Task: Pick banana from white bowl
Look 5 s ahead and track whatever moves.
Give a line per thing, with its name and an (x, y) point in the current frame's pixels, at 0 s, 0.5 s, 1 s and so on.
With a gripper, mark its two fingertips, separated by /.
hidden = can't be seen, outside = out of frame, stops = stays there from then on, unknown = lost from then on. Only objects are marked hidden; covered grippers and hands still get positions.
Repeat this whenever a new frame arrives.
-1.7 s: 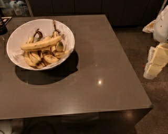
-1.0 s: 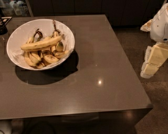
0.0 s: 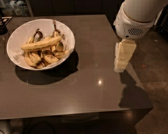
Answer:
robot gripper: (119, 70)/(115, 25) (109, 64)/(106, 20) (98, 57)/(97, 15) (88, 52)/(87, 12) (79, 53)/(75, 12) (77, 54)/(71, 12) (73, 51)/(64, 8) (70, 49)/(57, 7) (70, 50)/(55, 10) (65, 53)/(53, 16) (61, 55)/(51, 23)

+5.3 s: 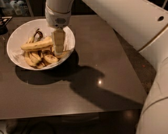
robot gripper: (58, 54)/(50, 25) (57, 54)/(49, 29) (56, 55)/(48, 33) (55, 52)/(49, 36) (54, 49)/(50, 38) (53, 47)/(50, 40) (53, 47)/(50, 40) (53, 47)/(50, 40) (53, 47)/(50, 40) (56, 54)/(50, 30) (56, 57)/(49, 28)

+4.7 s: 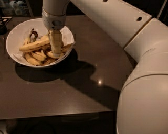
long yellow banana: (40, 44) (40, 44) (40, 44) (40, 44) (40, 44) (40, 44) (40, 43) (41, 42) (43, 39) (46, 38) (48, 40)
robot gripper: (57, 56)/(49, 28) (56, 57)/(48, 28) (55, 56)/(45, 28) (52, 54)/(42, 28) (51, 52)/(40, 29) (51, 53)/(42, 34) (49, 51)/(43, 38) (48, 48)/(45, 39) (50, 46)/(47, 37) (53, 45)/(50, 36) (54, 48)/(52, 39)

